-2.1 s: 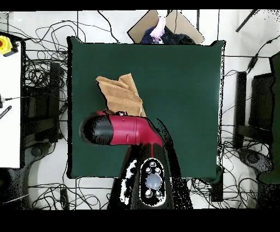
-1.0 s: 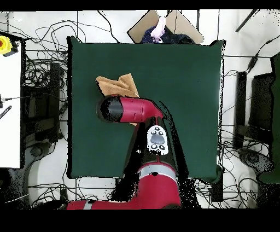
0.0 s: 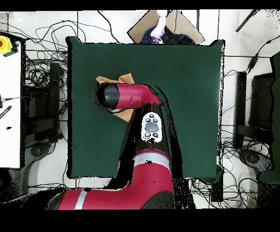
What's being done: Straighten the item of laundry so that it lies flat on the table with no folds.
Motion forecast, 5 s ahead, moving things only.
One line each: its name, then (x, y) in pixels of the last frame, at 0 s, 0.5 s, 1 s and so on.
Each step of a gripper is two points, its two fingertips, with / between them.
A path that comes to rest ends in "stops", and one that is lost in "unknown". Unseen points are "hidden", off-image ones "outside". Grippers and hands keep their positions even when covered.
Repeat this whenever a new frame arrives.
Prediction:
gripper: (116, 98)/(124, 97) (120, 98)/(128, 96) (121, 93)/(128, 91) (120, 96)/(127, 94) (124, 104)/(131, 102) (130, 110)/(130, 110) (128, 113)/(129, 113) (124, 109)/(132, 108) (127, 106)/(130, 105) (127, 107)/(127, 107) (121, 119)/(121, 119)

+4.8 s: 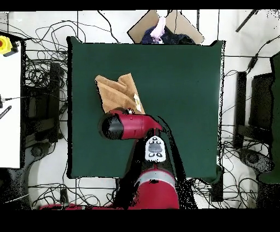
tan towel: (123, 102) (127, 107) (129, 111) (123, 126) (115, 139) (113, 141) stops
gripper: (124, 112)/(124, 112) (122, 127)/(122, 127) (124, 137)/(124, 137) (104, 158)/(104, 158) (92, 167)/(92, 167) (92, 165)/(93, 164) (90, 161)/(97, 160) (98, 147)/(106, 147) (102, 133)/(111, 133) (117, 129)/(125, 129) (126, 131)/(134, 131)

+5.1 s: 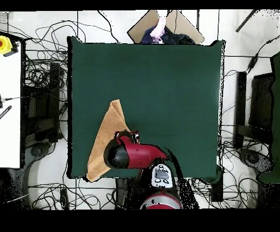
gripper: (127, 131)/(134, 131) (129, 136)/(136, 135) (129, 143)/(136, 142) (129, 145)/(134, 144) (128, 145)/(128, 145) (124, 146)/(131, 145) (124, 146)/(131, 145) (124, 146)/(128, 146) (126, 148)/(126, 148) (129, 151)/(129, 151) (127, 148)/(135, 147)

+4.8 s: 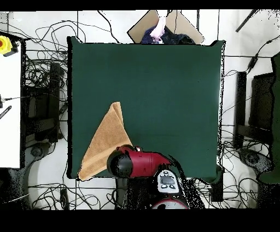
tan towel: (108, 144) (108, 144) (108, 144) (108, 144) (108, 144) (111, 149) (117, 157) (120, 155) (126, 150) (135, 141) (140, 131)
gripper: (130, 149)/(133, 149) (125, 146)/(133, 145) (115, 148)/(122, 147) (115, 148)/(122, 146) (117, 147)/(117, 147) (118, 152)/(118, 152) (123, 162)/(123, 162) (127, 161)/(127, 161) (134, 154)/(134, 154) (142, 145)/(143, 145) (148, 133)/(148, 132)

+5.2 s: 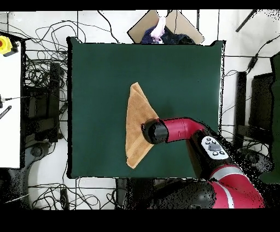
tan towel: (143, 125) (144, 123) (144, 123) (147, 122) stops
gripper: (150, 125)/(150, 125) (153, 123)/(153, 123) (153, 123)/(153, 123) (157, 121)/(163, 118) (162, 113)/(169, 110) (158, 111)/(165, 108) (152, 112)/(159, 109) (159, 112)/(165, 109) (166, 112)/(173, 110) (162, 117)/(168, 114) (162, 117)/(168, 113)

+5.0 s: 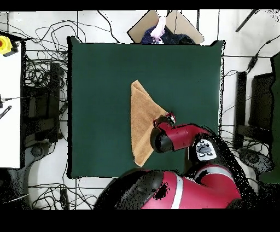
gripper: (162, 117)/(168, 113) (163, 117)/(163, 117) (160, 120)/(160, 120) (162, 120)/(164, 119) (163, 121)/(169, 119) (164, 122)/(171, 119) (168, 122)/(175, 120) (168, 122)/(175, 120) (168, 121)/(168, 121) (168, 121)/(168, 121) (168, 121)/(175, 120)

